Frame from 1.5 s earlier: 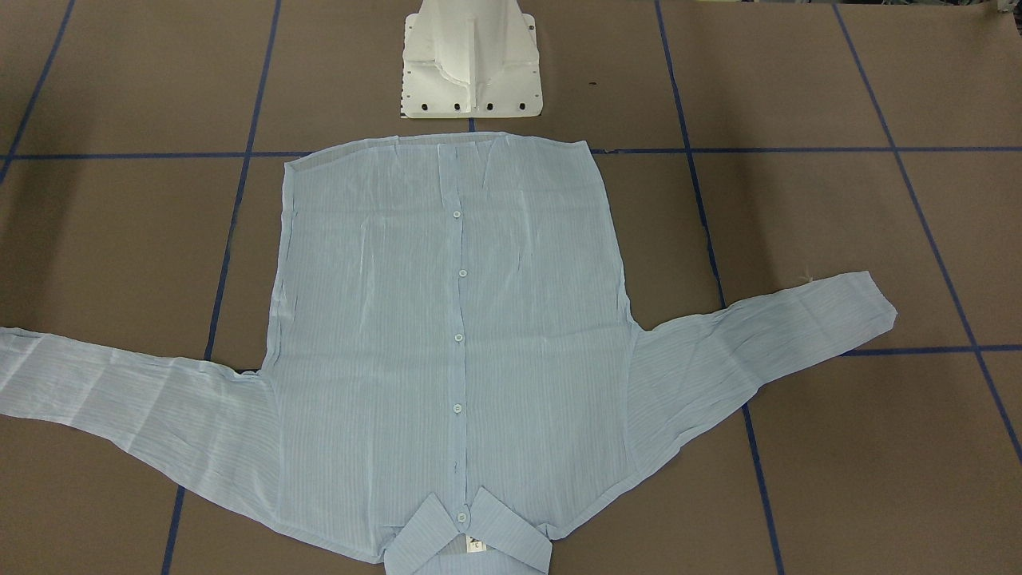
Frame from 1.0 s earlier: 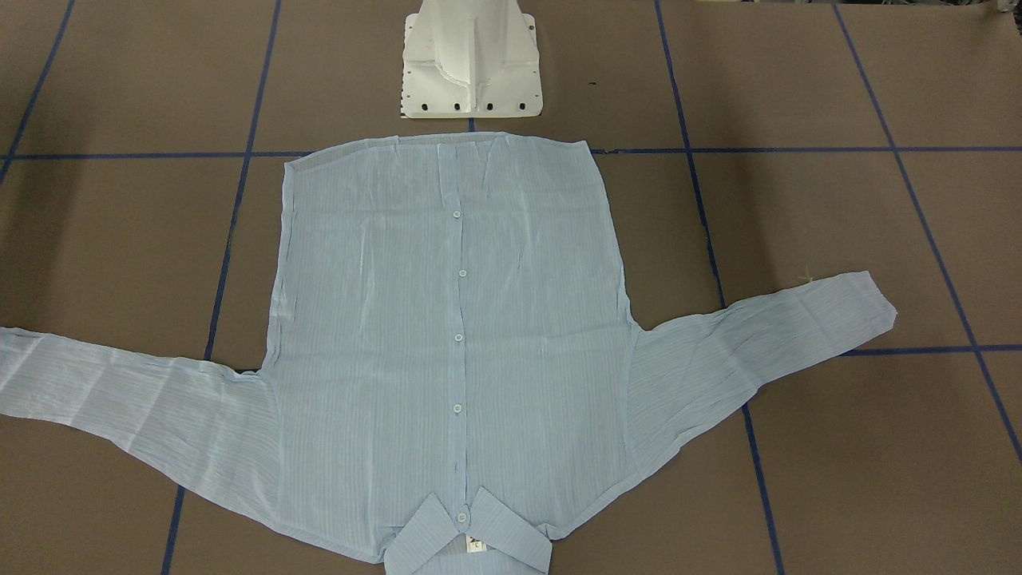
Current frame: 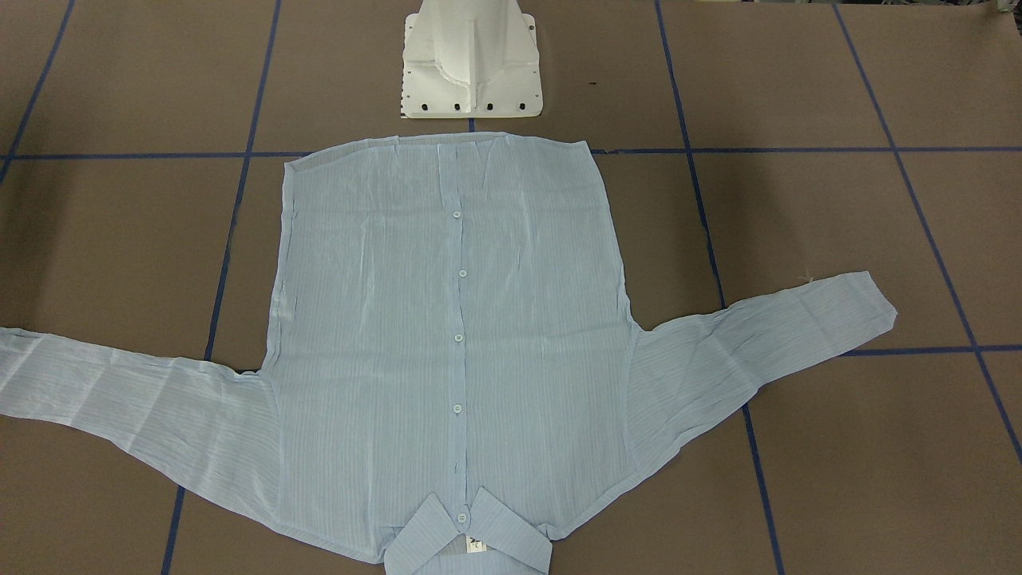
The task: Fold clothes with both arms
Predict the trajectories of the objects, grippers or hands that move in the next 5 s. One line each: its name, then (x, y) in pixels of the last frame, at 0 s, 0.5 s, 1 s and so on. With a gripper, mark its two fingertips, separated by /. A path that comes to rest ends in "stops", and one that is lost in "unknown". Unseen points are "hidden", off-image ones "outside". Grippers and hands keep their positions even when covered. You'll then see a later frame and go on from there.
robot's right gripper: outside outside outside outside (3, 342)/outside (3, 344)/outside (10, 342)/outside (8, 343)/outside (2, 346)/outside (2, 345)/(1, 345) (32, 347)/(31, 347)

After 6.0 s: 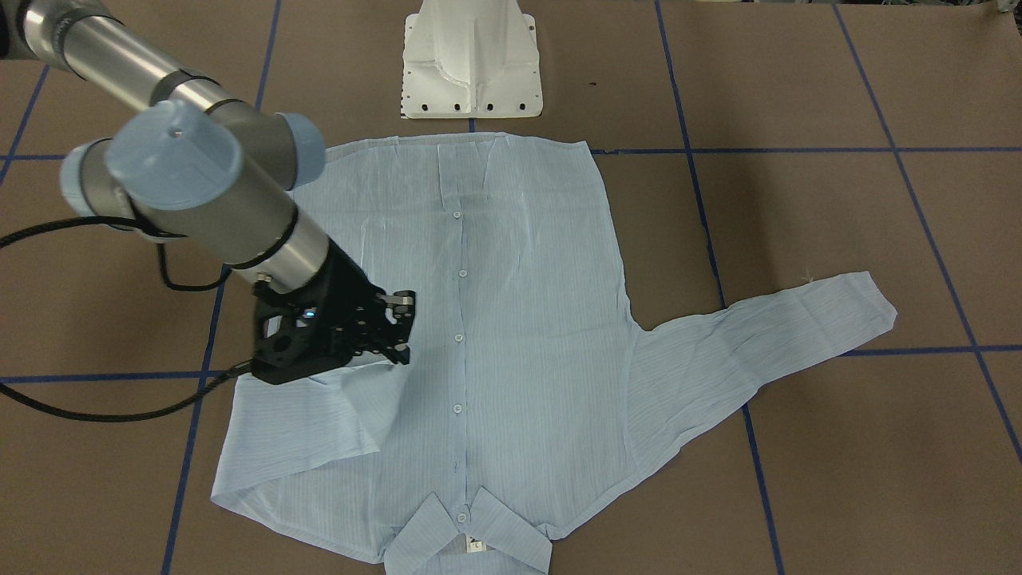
robot's left gripper: outside outside outside outside outside (1009, 274)/(960, 278) (923, 268)/(882, 277) (889, 273)/(854, 281) (885, 275)/(855, 283) (879, 276)/(854, 283) (868, 279)/(860, 281)
robot's right gripper: (458, 368)/(457, 368) (526, 373)/(524, 373) (556, 377)/(550, 379) (610, 371)/(564, 386) (588, 361)/(521, 370) (411, 355)/(338, 364) (248, 356)/(167, 373) (187, 354)/(106, 374) stops

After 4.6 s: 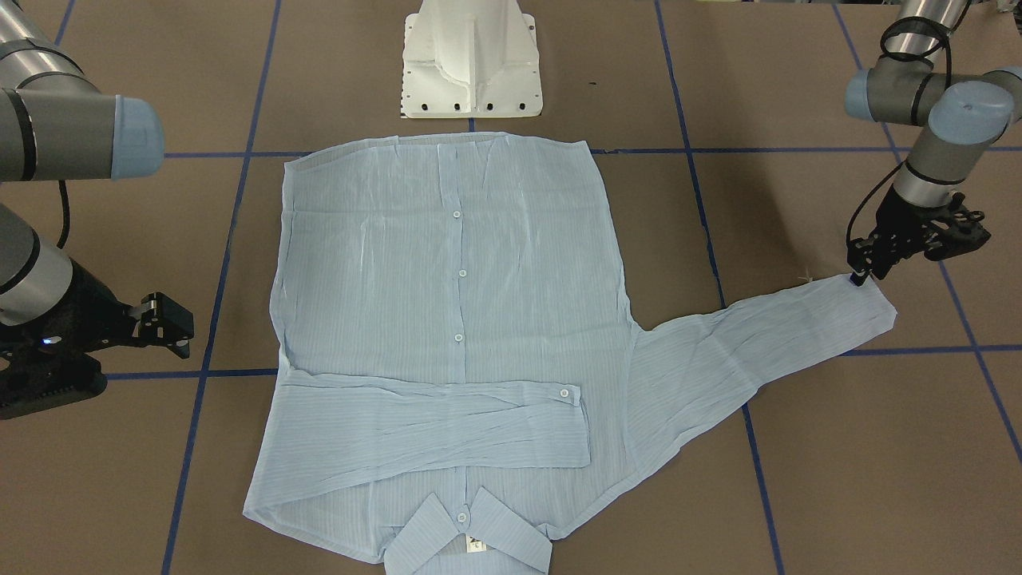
light blue button-up shirt: (482, 350) (482, 350) (481, 350) (471, 351) (461, 350) (455, 350) stops
robot's left gripper: (877, 276)/(854, 282) (865, 279)/(862, 280) (842, 269)/(841, 269) (757, 289)/(756, 289) (647, 314)/(646, 315) (495, 375)/(494, 376) (465, 364)/(465, 365) (399, 345)/(398, 346) (392, 325)/(361, 344) (418, 348)/(374, 369) (461, 396)/(413, 412)
robot's right gripper: (184, 351)/(103, 372) (185, 352)/(103, 373) (173, 351)/(91, 371) (142, 331)/(62, 347) (117, 303)/(40, 319) (108, 301)/(32, 316) (105, 303)/(29, 318) (106, 304)/(30, 319) (111, 305)/(35, 320) stops

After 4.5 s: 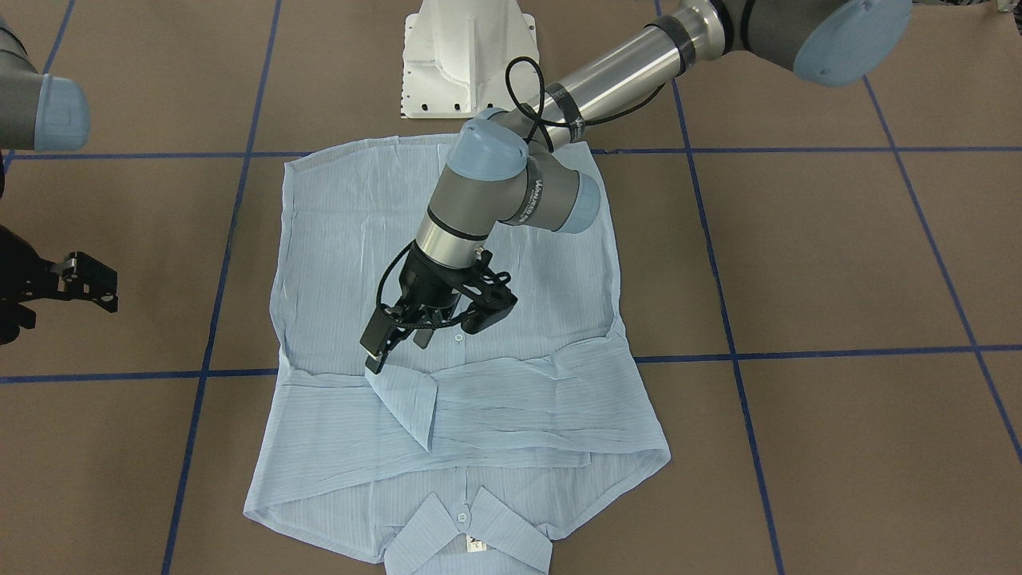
robot's left gripper: (418, 348)/(374, 369) (461, 396)/(413, 412) (442, 382)/(392, 390) (438, 376)/(387, 383) (434, 380)/(384, 386) (420, 380)/(369, 384) (378, 372)/(324, 370) (342, 362)/(284, 355) (363, 353)/(303, 347) (447, 332)/(391, 324) (549, 277)/(489, 261)
robot's right gripper: (113, 306)/(37, 321) (114, 307)/(39, 322) (113, 308)/(38, 324) (112, 310)/(36, 325) (112, 310)/(36, 325) (111, 310)/(36, 325) (110, 310)/(35, 325) (111, 308)/(36, 323) (118, 292)/(43, 306) (180, 266)/(109, 281) (261, 291)/(193, 310)

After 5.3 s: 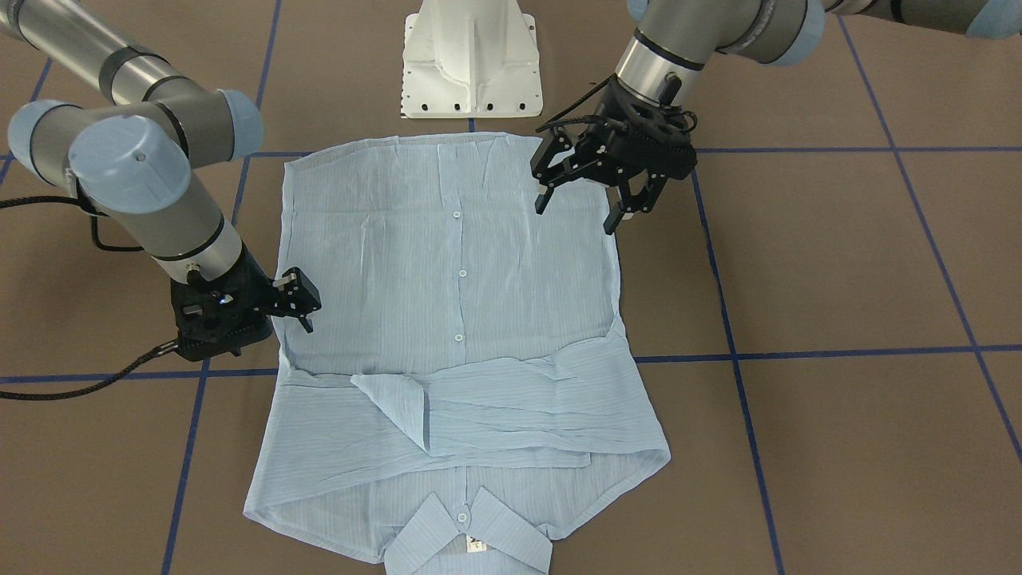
robot's left gripper: (602, 233)/(539, 214) (666, 221)/(600, 200) (681, 222)/(614, 200) (682, 224)/(614, 201) (681, 225)/(614, 203) (680, 229)/(613, 207) (678, 234)/(611, 213) (678, 236)/(611, 215) (685, 224)/(621, 206) (704, 211)/(645, 197) (716, 210)/(657, 198)
robot's right gripper: (305, 325)/(239, 346) (367, 371)/(301, 392) (422, 384)/(360, 405) (440, 383)/(381, 402) (433, 385)/(376, 404) (419, 395)/(360, 415) (394, 413)/(332, 434) (324, 423)/(258, 449) (270, 321)/(205, 343) (257, 232)/(198, 240) (308, 190)/(254, 192)

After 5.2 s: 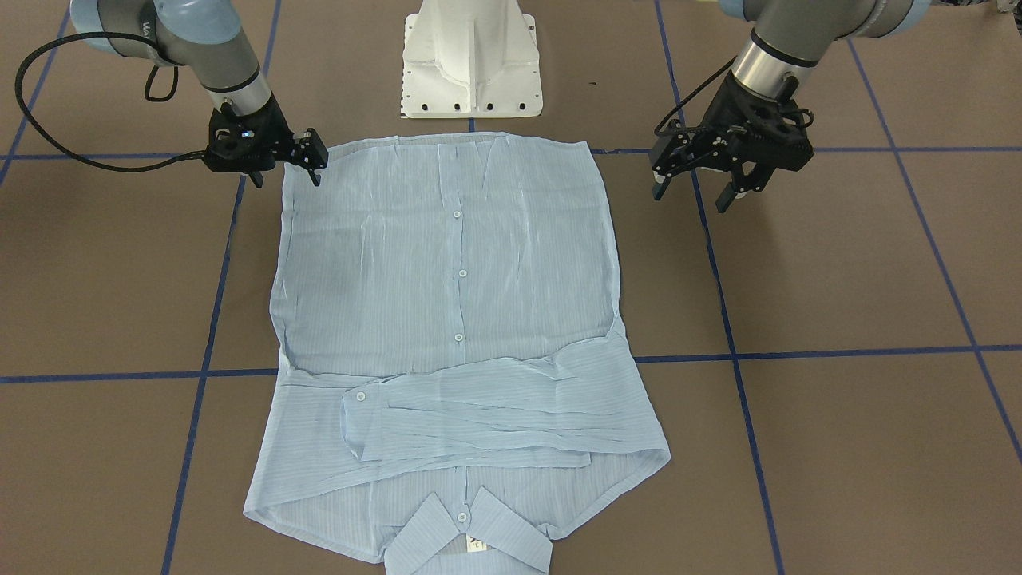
robot's left gripper: (716, 210)/(657, 198) (714, 210)/(655, 198) (714, 211)/(656, 199) (715, 212)/(656, 200) (715, 212)/(656, 200) (714, 212)/(656, 199) (715, 212)/(657, 200) (714, 211)/(656, 199) (655, 168)/(605, 164) (621, 164)/(577, 167) (609, 167)/(571, 171)
robot's right gripper: (316, 184)/(264, 186) (314, 179)/(263, 180) (310, 180)/(264, 180) (304, 180)/(273, 180) (304, 176)/(275, 176) (303, 179)/(275, 178) (296, 178)/(286, 178) (294, 176)/(294, 176) (303, 166)/(303, 166) stops

